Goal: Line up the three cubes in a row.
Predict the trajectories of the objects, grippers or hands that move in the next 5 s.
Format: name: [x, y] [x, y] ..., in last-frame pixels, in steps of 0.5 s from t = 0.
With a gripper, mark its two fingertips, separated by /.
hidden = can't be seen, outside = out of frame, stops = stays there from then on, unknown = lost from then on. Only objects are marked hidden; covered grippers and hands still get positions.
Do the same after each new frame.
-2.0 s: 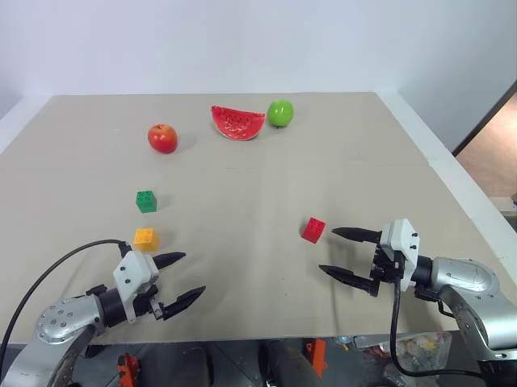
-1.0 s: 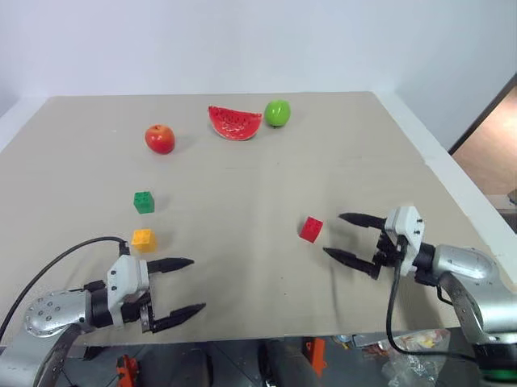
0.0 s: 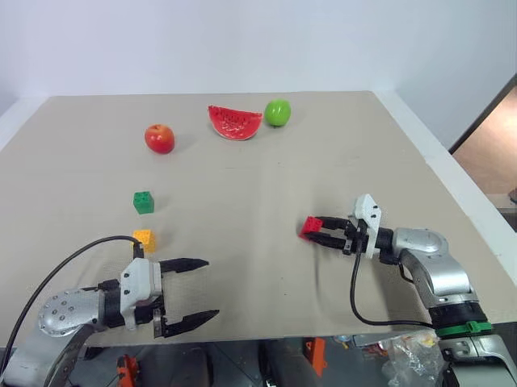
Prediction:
red cube: [311, 228] [263, 239] [267, 241] stops
green cube: [145, 202] [145, 202] [145, 202] [145, 202] [145, 202] [145, 201] [145, 201] [145, 201] [173, 217] [201, 233] [225, 246]
left gripper: [209, 263]/[220, 310] [195, 256]/[217, 292] [196, 253]/[218, 289] [156, 232]/[188, 254] [93, 194]/[131, 192] [107, 190]/[139, 187] [123, 195]/[148, 193] [135, 198]/[154, 198] [168, 212]/[182, 218] [201, 225]/[210, 239] [230, 236]/[234, 256]
right gripper: [312, 218]/[305, 234] [260, 228]/[261, 248] [258, 229]/[263, 256] [261, 209]/[270, 248] [263, 207]/[267, 250] [261, 193]/[262, 234] [258, 179]/[255, 218] [255, 167]/[249, 206] [260, 171]/[254, 209] [266, 174]/[259, 213] [271, 179]/[263, 217]

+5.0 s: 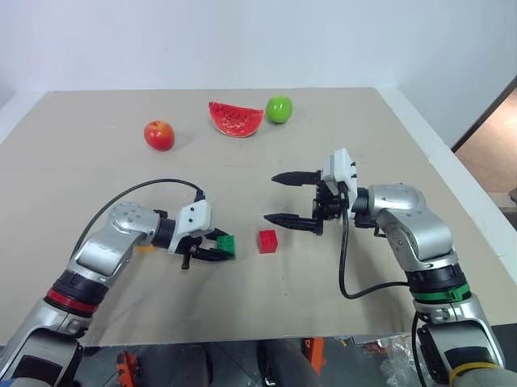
yellow cube: [145, 239] [145, 239] [145, 239] [145, 239] [145, 239] [145, 239] [143, 239] [157, 238] [172, 241] [176, 242] [177, 242]
left gripper: [230, 236]/[234, 256] [229, 237]/[233, 256] [230, 235]/[231, 274] [191, 204]/[204, 240] [131, 218]/[167, 223] [126, 228]/[165, 227] [132, 236]/[155, 235] [148, 236]/[167, 236] [163, 238]/[182, 239] [163, 238]/[190, 243] [168, 231]/[202, 247]
right gripper: [271, 179]/[263, 217] [271, 181]/[264, 219] [271, 182]/[265, 220] [270, 186]/[265, 224] [265, 188]/[264, 226] [267, 189]/[265, 227] [268, 191]/[267, 229] [269, 193]/[268, 230] [270, 193]/[270, 231] [271, 194]/[270, 232] [275, 195]/[274, 234]

